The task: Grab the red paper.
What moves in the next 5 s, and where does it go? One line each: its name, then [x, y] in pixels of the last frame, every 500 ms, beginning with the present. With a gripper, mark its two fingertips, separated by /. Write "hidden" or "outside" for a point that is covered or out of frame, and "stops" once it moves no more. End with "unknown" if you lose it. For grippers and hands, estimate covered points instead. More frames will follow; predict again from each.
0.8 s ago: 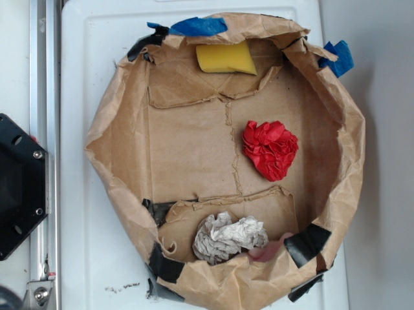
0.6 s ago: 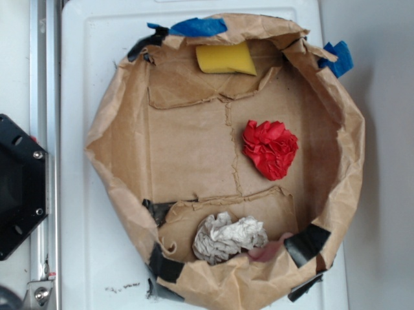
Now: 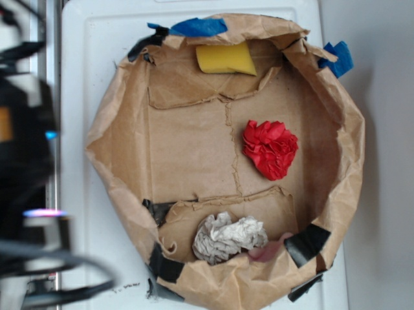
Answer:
white crumpled paper: [228, 238] [228, 238] [228, 238] [228, 238] [233, 225] [237, 213] stops
robot's right gripper: [62, 130]/[66, 230] [239, 132]/[257, 209] [238, 131]/[257, 207] [240, 133]/[257, 199] [232, 125]/[255, 183] [232, 127]/[271, 173] [231, 136]/[275, 177] [238, 141]/[281, 183] [248, 135]/[292, 174] [263, 127]/[307, 164] [269, 123]/[312, 159]

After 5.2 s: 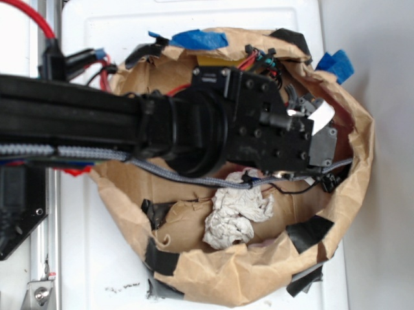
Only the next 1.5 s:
white crumpled paper: [236, 211] [236, 209] [229, 213] [222, 216]
robot's right gripper: [269, 124]/[310, 159] [272, 132]/[306, 163] [263, 133]/[291, 170] [219, 126]/[225, 181]

